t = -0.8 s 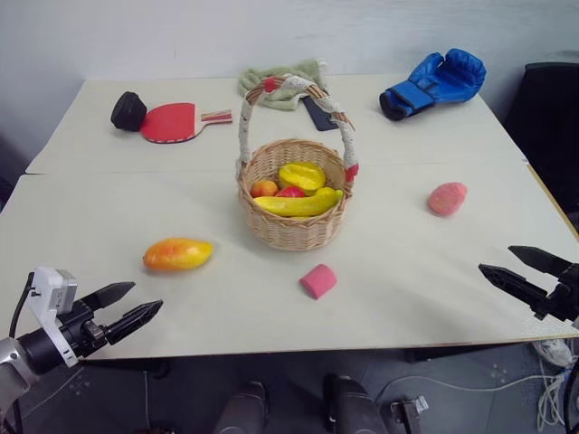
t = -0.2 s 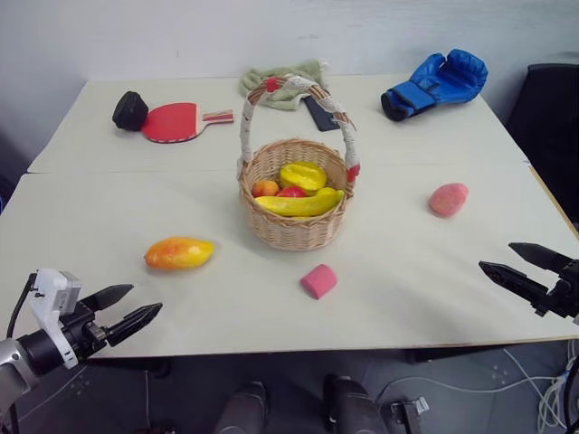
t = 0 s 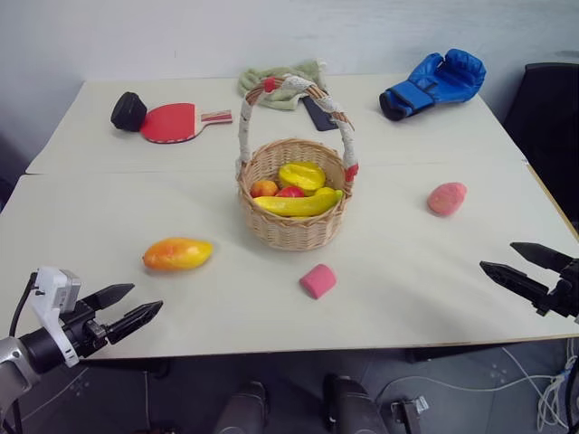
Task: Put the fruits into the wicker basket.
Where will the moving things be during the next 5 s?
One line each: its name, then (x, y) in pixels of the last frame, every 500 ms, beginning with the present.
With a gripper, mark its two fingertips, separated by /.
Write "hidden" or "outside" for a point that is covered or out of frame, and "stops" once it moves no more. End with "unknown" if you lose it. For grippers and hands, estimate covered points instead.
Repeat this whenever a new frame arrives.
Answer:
pink foam cylinder: (318, 281) (316, 280) (316, 280) (403, 267) (476, 279) (502, 297) (502, 300) (500, 297) (499, 296) (498, 295) (494, 290)
yellow-orange mango: (178, 254) (175, 253) (174, 256) hidden (166, 257) (171, 254) (173, 254) (173, 257) (232, 207) (279, 176) (274, 173)
pink peach: (447, 199) (444, 197) (444, 197) (444, 197) (440, 195) (441, 196) (442, 196) (439, 194) (439, 193) (438, 193) (434, 191)
wicker basket: (295, 184) (293, 183) (291, 183) (293, 183) (288, 183) (289, 182) (290, 181) (288, 181) (288, 181) (287, 181) (282, 180)
left gripper: (135, 285)/(163, 302) (197, 260)/(214, 294) (233, 262)/(232, 312) (262, 243)/(261, 294) (281, 237)/(278, 286) (209, 231)/(211, 275) (168, 232)/(169, 271) (183, 240)/(177, 274) (233, 191)/(240, 225) (272, 160)/(285, 198) (281, 178)/(284, 222)
right gripper: (510, 244)/(479, 263) (413, 231)/(394, 269) (313, 262)/(306, 302) (397, 258)/(389, 279) (472, 271)/(455, 278) (450, 254)/(430, 282) (401, 227)/(384, 274) (387, 216)/(368, 264) (394, 210)/(371, 254) (402, 206)/(377, 243) (416, 194)/(395, 212)

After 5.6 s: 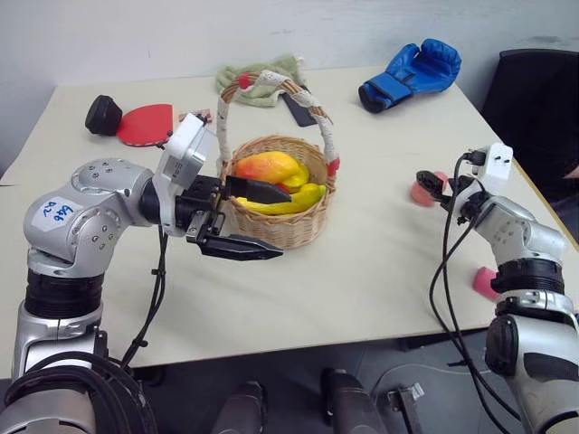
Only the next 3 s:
pink peach: (429, 189) (430, 187) (336, 196) (277, 198) (277, 197) (276, 191) (272, 184)
wicker basket: (277, 180) (277, 180) (273, 179) (271, 178) (271, 177) (272, 173) (273, 167)
left gripper: (292, 199)/(283, 252) (292, 191)/(286, 243) (236, 178)/(240, 220) (227, 175)/(233, 217) (258, 167)/(260, 212) (264, 162)/(266, 207) (261, 158)/(266, 203)
right gripper: (432, 181)/(417, 175) (432, 187)/(413, 185) (338, 195)/(320, 211) (282, 172)/(259, 196) (334, 162)/(305, 182) (341, 159)/(318, 171) (330, 156)/(316, 160)

